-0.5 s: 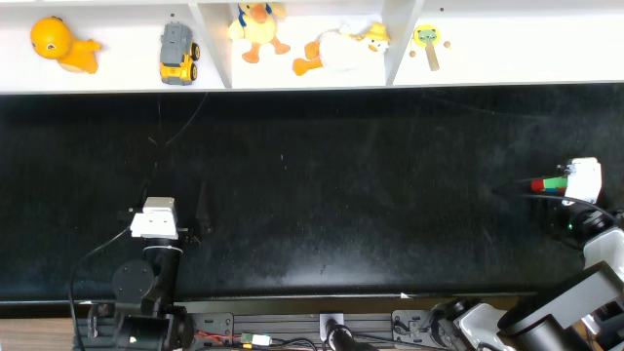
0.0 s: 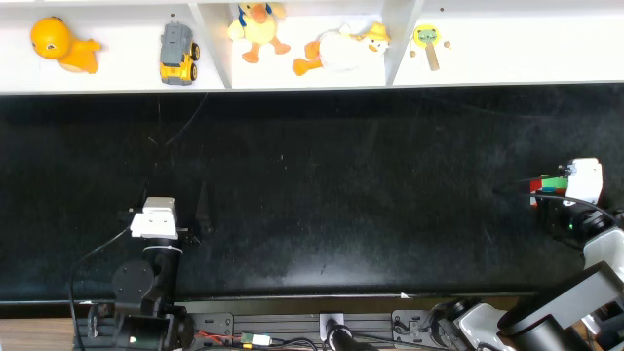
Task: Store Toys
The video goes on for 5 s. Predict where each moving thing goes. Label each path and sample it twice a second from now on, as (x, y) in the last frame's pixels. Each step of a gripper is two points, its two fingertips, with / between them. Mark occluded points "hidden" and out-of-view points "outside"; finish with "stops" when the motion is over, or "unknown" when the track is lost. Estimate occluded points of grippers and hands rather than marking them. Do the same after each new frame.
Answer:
multicolored puzzle cube: (549, 190) (547, 137) (545, 84) (533, 54) (523, 49) stops
robot's right gripper: (540, 196)/(564, 194) (531, 165)/(555, 160) (537, 90)/(562, 83) (526, 59)/(550, 52) (506, 57)/(550, 45) (509, 69)/(558, 58) (476, 108)/(530, 102) (431, 141)/(487, 136) (427, 170)/(481, 166) (425, 177)/(479, 172) (432, 176)/(487, 172)

